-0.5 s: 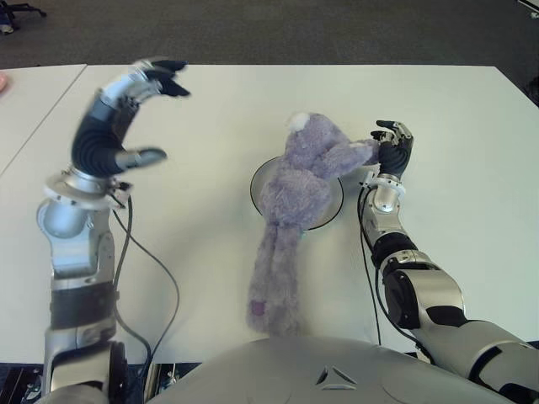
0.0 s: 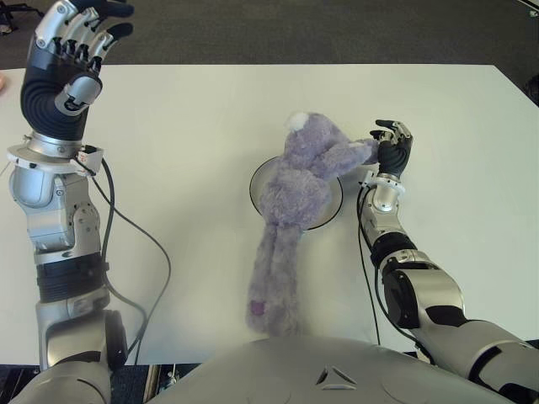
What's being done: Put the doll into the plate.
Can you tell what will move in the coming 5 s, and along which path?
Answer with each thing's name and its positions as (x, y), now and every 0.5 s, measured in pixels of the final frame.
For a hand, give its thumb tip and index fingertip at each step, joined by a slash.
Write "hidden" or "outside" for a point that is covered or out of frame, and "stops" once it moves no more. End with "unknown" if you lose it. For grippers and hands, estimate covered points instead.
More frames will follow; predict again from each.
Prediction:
left robot hand: (95, 83)/(131, 10) (140, 96)/(140, 19) (184, 109)/(148, 27) (207, 140)/(172, 88) (204, 136)/(163, 86) (205, 131)/(162, 82) (210, 126)/(175, 88) (222, 129)/(188, 101) (229, 136)/(194, 109) (231, 139)/(196, 113) (232, 141)/(197, 115)

